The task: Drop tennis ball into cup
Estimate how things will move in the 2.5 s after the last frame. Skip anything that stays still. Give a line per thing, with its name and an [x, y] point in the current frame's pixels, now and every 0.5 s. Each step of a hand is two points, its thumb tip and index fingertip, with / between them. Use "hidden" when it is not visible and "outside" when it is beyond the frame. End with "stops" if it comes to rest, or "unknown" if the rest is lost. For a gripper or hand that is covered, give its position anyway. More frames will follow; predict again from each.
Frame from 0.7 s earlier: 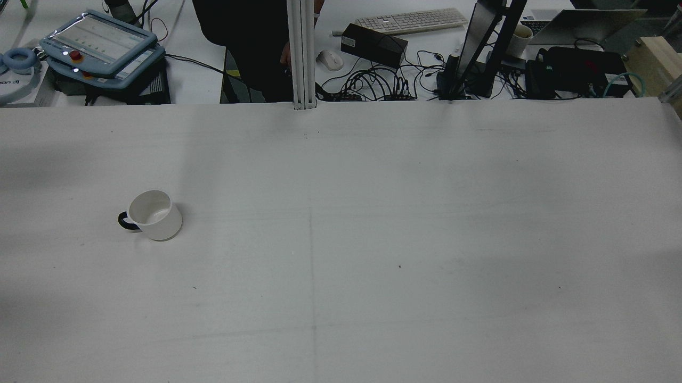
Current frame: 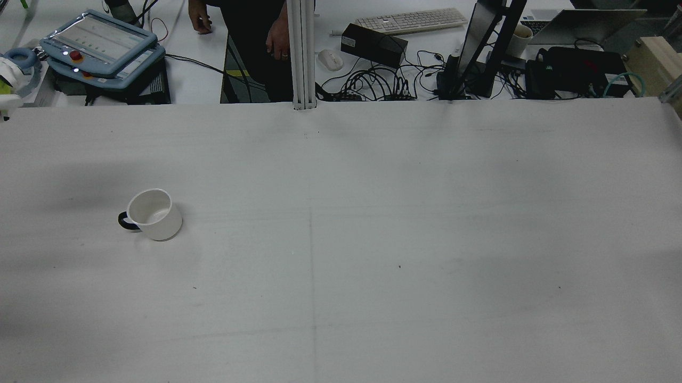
yellow tennis ball: [0, 89] [59, 122] [83, 126] [92, 135] [121, 170] [157, 212]
black and white robot hand: [22, 100]/[21, 85] [93, 137]/[96, 117] [115, 140]/[118, 124] [121, 152]/[132, 120] [121, 162]/[139, 95] [119, 162]/[133, 86]
human hand on the right: [269, 51]/[277, 60] [277, 43]/[285, 49] stops

